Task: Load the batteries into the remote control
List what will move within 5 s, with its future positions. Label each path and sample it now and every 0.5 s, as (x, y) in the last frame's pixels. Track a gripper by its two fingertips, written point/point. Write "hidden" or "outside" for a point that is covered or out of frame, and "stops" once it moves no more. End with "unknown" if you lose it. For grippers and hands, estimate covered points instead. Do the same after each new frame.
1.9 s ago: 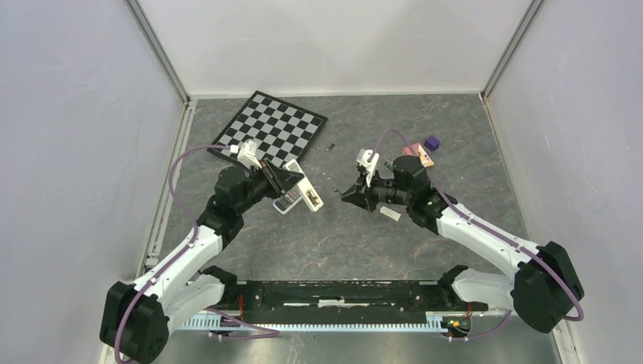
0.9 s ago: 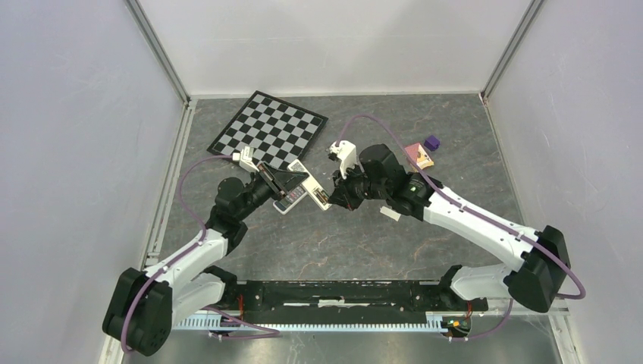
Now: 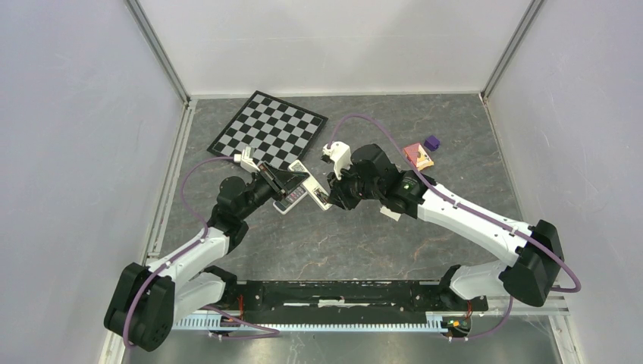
white remote control: (309, 185) (310, 185) (310, 185) (309, 185) (309, 184) (310, 178) (308, 173) (307, 173) (306, 173) (305, 170) (304, 166)
small dark green battery: (323, 195) (323, 194) (323, 195) (323, 194) (323, 192) (323, 184) (320, 179) stops
robot's left gripper: (307, 175)/(308, 174) (307, 175)/(308, 173) (307, 176)/(308, 175) (306, 175)/(307, 174) (307, 174)/(308, 172) (306, 169)/(305, 166) (303, 166)/(302, 163) (303, 166)/(301, 162) (303, 166)/(301, 163) (301, 162)/(300, 159) (299, 153)/(299, 151)
robot's right gripper: (328, 200)/(330, 197) (326, 196)/(327, 195) (324, 198)/(325, 197) (324, 198)/(326, 196) (323, 191)/(327, 188) (327, 176)/(346, 169) (327, 181)/(340, 181) (327, 178)/(338, 179) stops

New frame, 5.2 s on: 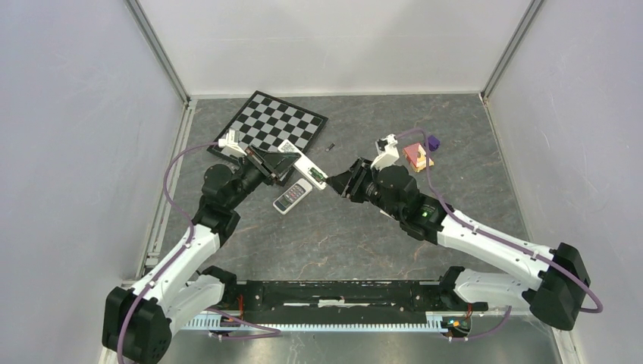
white remote control: (303, 165) (307, 172) (311, 178) (310, 180) (305, 192) (311, 207) stops
small dark green battery: (318, 175) (320, 183) (322, 192) (320, 193) (316, 203) (321, 216) stops
white battery cover: (390, 213) (390, 213) (390, 213) (390, 213) (390, 213) (390, 213) (390, 213) (390, 213) (385, 217) (373, 223) (367, 225)
robot's left gripper: (300, 156)/(300, 154) (304, 162)/(305, 161) (311, 168)/(312, 168) (310, 168)/(311, 168) (297, 180)/(298, 179) (304, 198)/(306, 197) stops
robot's right gripper: (329, 178)/(337, 180) (329, 181)/(343, 184) (329, 190)/(346, 182) (331, 189)/(348, 177) (371, 191)/(392, 181) (384, 215)/(398, 202) (387, 221)/(395, 211) (389, 216)/(392, 212) (382, 220)/(387, 216) (366, 229)/(373, 223) (365, 230)/(377, 222)

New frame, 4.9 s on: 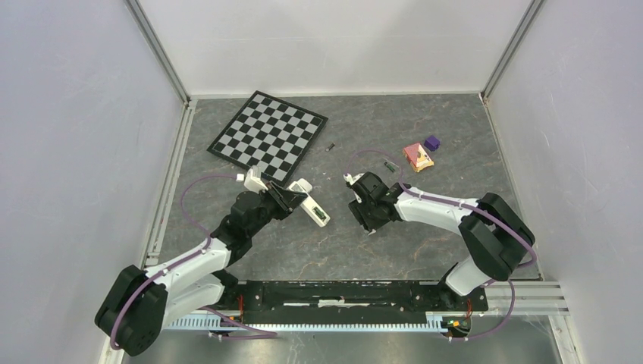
white remote control: (308, 204) (307, 204) (306, 204) (312, 208) (317, 212) (320, 215) (322, 218) (325, 220) (325, 221) (321, 223) (320, 223)
small dark green battery: (320, 213) (318, 213) (317, 213) (321, 217) (326, 222) (329, 224) (332, 227) (336, 228) (336, 227) (331, 229) (331, 229)
robot's left gripper: (303, 195)/(305, 194) (301, 196)/(303, 194) (301, 196)/(303, 194) (305, 199)/(307, 197) (312, 202)/(314, 201) (314, 202)/(316, 200) (315, 202)/(318, 201) (322, 211)/(324, 209) (316, 215)/(320, 211) (303, 223)/(314, 207) (299, 221)/(315, 206)

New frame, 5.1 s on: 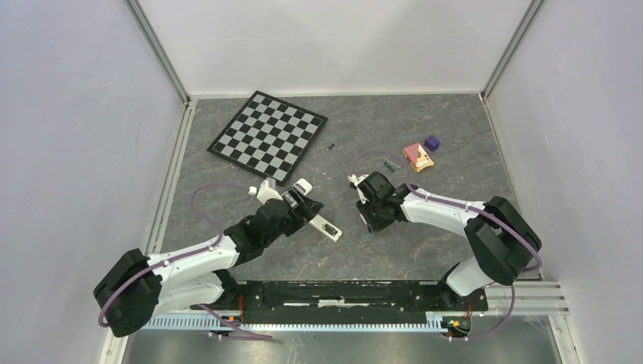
white battery cover: (365, 221) (345, 218) (329, 213) stops
robot's left gripper: (304, 217)/(321, 204) (326, 213)/(343, 205) (325, 209)/(340, 202) (294, 205)/(308, 194) (286, 207)/(300, 196) (289, 208)/(303, 198) (301, 206)/(315, 198) stops
robot's right gripper: (371, 229)/(375, 226) (369, 227)/(373, 225) (361, 225)/(369, 220) (322, 208)/(337, 200) (324, 210)/(334, 205) (324, 206)/(329, 204) (328, 192)/(334, 190) (325, 203)/(339, 197) (329, 207)/(335, 204) (330, 203)/(335, 201) (327, 207)/(333, 205)

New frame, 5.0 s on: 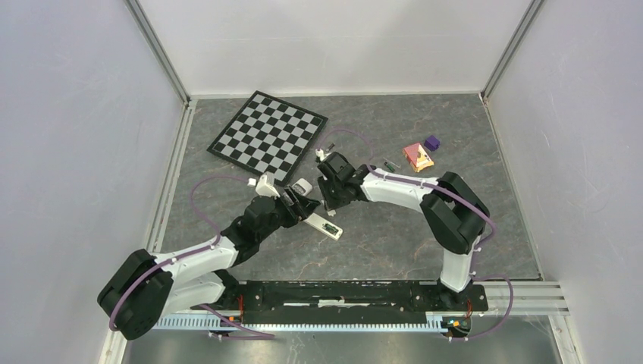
white battery cover: (330, 208) (329, 214) (328, 219) (323, 223) stops
robot's left gripper: (304, 208)/(318, 201) (300, 213)/(314, 206) (302, 219)/(313, 211) (297, 219)/(309, 211) stops
robot's right gripper: (327, 206)/(333, 205) (325, 218)/(331, 216) (322, 221)/(327, 220) (317, 222)/(326, 219) (315, 217)/(333, 210) (319, 224)/(336, 218) (322, 222)/(337, 219) (319, 219)/(328, 218) stops

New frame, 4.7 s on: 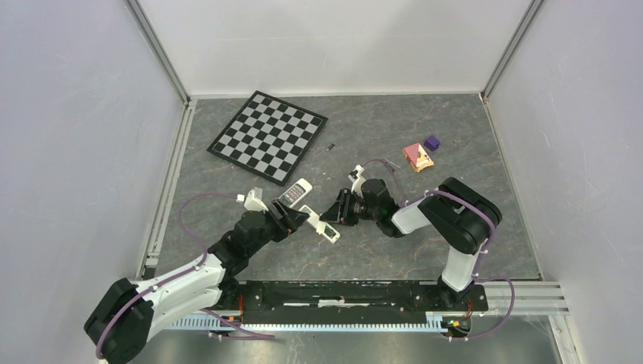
white battery cover: (320, 226) (320, 224) (320, 216) (321, 201) (327, 195) (337, 198) (339, 208) (337, 221) (337, 223) (339, 215) (340, 223)
robot's left gripper: (294, 222)/(307, 214) (293, 221)/(306, 213) (292, 222)/(305, 213) (306, 213)/(318, 207) (327, 201)/(329, 199) (335, 202)/(335, 202) (335, 222)/(335, 222) (331, 231)/(331, 231) (331, 232)/(331, 232) (310, 201)/(327, 206) (293, 229)/(301, 225)
robot's right gripper: (320, 218)/(325, 219) (322, 217)/(323, 217) (321, 210)/(321, 210) (322, 193)/(322, 193) (326, 186)/(326, 186) (331, 184)/(333, 187) (335, 200)/(343, 184) (341, 218)/(341, 208) (337, 218)/(337, 218) (340, 211)/(340, 211) (340, 238)/(340, 238)

